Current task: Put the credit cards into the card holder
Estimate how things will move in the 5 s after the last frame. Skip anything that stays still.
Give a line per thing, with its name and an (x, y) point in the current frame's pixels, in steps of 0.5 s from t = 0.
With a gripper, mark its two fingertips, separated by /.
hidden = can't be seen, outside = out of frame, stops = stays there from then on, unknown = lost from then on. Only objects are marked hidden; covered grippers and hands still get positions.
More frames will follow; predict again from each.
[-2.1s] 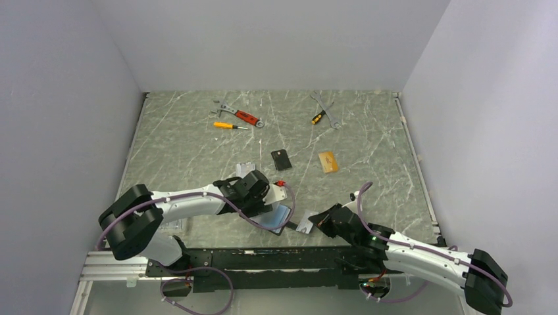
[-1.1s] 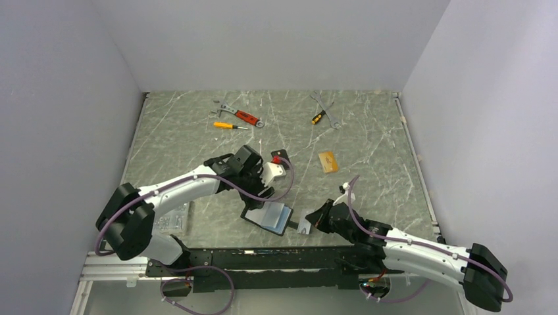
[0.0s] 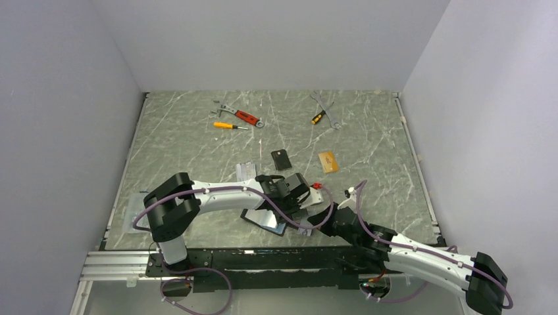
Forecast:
silver credit card: (306, 225) (305, 222) (306, 221) (306, 221) (305, 222) (302, 226) (298, 229) (296, 230) (294, 229) (292, 228) (290, 226)
robot's left gripper: (281, 201)/(286, 218) (267, 192)/(271, 209) (249, 189)/(257, 205) (244, 201)/(255, 214) (250, 206)/(256, 210) stops
robot's right gripper: (310, 218)/(310, 218) (309, 215)/(309, 215) (309, 216)/(309, 216) (309, 216)/(309, 216) (309, 217)/(309, 217) (303, 220)/(303, 220) (297, 226)/(297, 226) (295, 226)/(295, 226) (294, 223)/(294, 223) (293, 223)/(293, 223) (288, 221)/(288, 221)

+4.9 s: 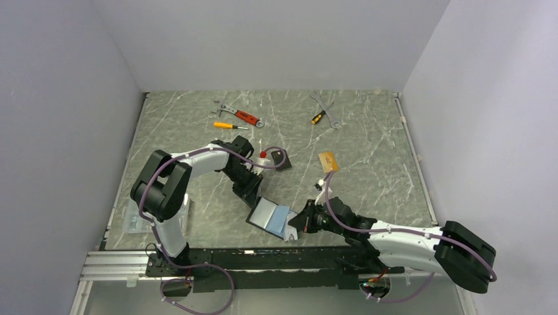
silver credit card: (291, 226) (284, 224) (283, 221) (282, 218) (281, 219) (281, 226) (282, 233) hidden hidden hidden hidden
robot's left gripper: (254, 206)/(255, 207) (254, 204)/(257, 206) (258, 201)/(261, 203) (258, 203)/(261, 204) (256, 205)/(258, 206) (256, 212)/(256, 212) (257, 203)/(258, 204) (265, 202)/(265, 205) (265, 220)/(264, 225) (260, 214)/(260, 218) (260, 220)/(258, 225)
robot's right gripper: (289, 222)/(289, 222) (282, 217)/(282, 217) (279, 215)/(279, 215) (278, 214)/(278, 214) (280, 207)/(280, 207) (280, 209)/(280, 209) (281, 230)/(281, 230) (289, 217)/(289, 217) (299, 208)/(299, 208) (286, 202)/(286, 202) (281, 207)/(281, 207)

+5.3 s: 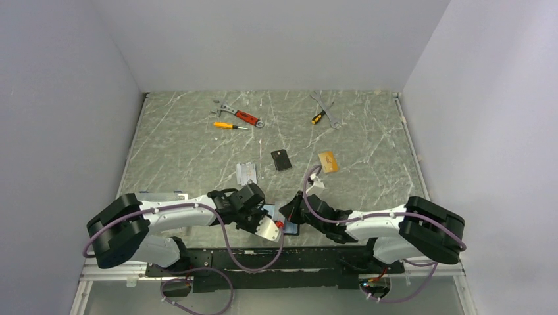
robot's right gripper: (280, 209)/(281, 209) (285, 209)/(285, 209) (282, 210)/(282, 210) (281, 211)/(281, 211) (280, 214)/(280, 214) (279, 214)/(279, 214) (276, 215)/(276, 215) (275, 215)/(275, 215) (272, 213)/(281, 216) (271, 214)/(280, 216) (266, 215)/(274, 216)

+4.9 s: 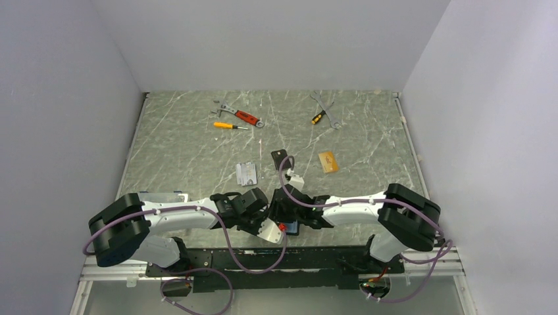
robot's left gripper: (257, 222)/(257, 222) (257, 222)/(257, 222) (257, 221)/(257, 221) (256, 221)/(256, 221) (255, 220)/(255, 220) (244, 214)/(244, 214) (249, 218)/(249, 218) (248, 214)/(248, 215) (248, 139)/(257, 163) (260, 141)/(269, 157) (269, 142)/(276, 160)
robot's right gripper: (266, 214)/(274, 216) (270, 217)/(275, 218) (269, 219)/(275, 219) (275, 222)/(275, 222) (272, 221)/(272, 221) (273, 220)/(274, 220) (270, 219)/(270, 219) (284, 209)/(288, 209) (294, 158)/(305, 161) (290, 153)/(298, 156) (285, 153)/(291, 156)

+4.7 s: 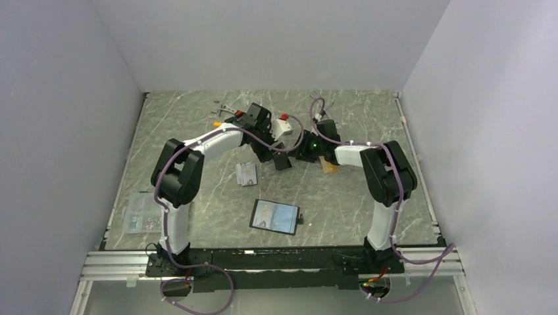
robot's left gripper: (263, 143)/(272, 159) (269, 143)/(275, 160) (269, 143)/(275, 160) (270, 142)/(277, 160) (271, 139)/(278, 156) (277, 139)/(283, 157) (275, 141)/(282, 159) (274, 141)/(281, 158) (278, 138)/(285, 155) (273, 137)/(281, 154) (271, 137)/(279, 155)

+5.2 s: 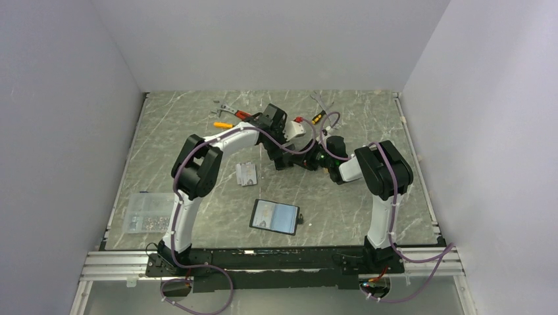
robot's left gripper: (272, 138)/(279, 156) (276, 137)/(282, 156) (279, 139)/(285, 158) (272, 139)/(280, 157) (266, 133)/(278, 144) (276, 156)/(283, 157) (278, 148)/(283, 148) stops
robot's right gripper: (290, 158)/(293, 161) (291, 159)/(294, 161) (294, 161)/(294, 161) (297, 163)/(297, 163) (295, 157)/(295, 157) (292, 151)/(292, 151) (285, 153)/(285, 153) (283, 151)/(283, 151) (280, 153)/(280, 153) stops

